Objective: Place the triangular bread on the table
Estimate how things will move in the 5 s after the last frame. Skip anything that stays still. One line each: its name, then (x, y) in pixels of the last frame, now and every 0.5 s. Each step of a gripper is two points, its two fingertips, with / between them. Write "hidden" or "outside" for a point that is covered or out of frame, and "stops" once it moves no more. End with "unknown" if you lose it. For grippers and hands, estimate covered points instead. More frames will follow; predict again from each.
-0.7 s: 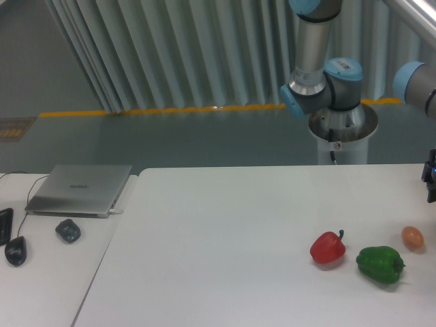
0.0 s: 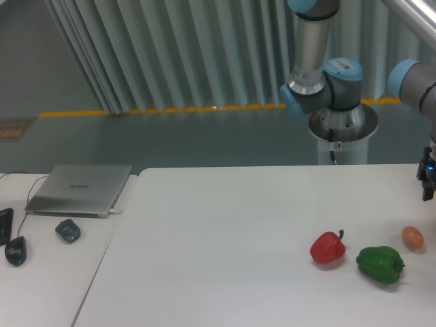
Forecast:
gripper: outside/(429, 199) outside outside outside outside outside outside outside outside outside outside/(434, 160)

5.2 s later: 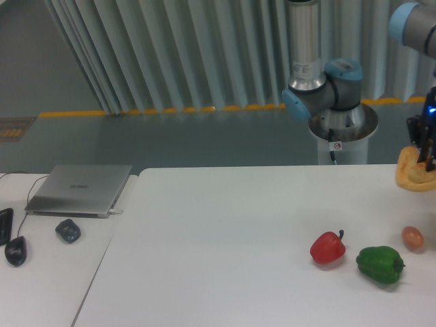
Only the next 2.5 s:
triangular bread: (418, 170) (401, 180) (393, 197) (385, 209) (372, 207) (372, 207)
gripper: (429, 167)/(421, 162) (408, 175)/(401, 169) (398, 191)/(380, 176) (405, 193)/(377, 173) (435, 198)/(411, 174) outside

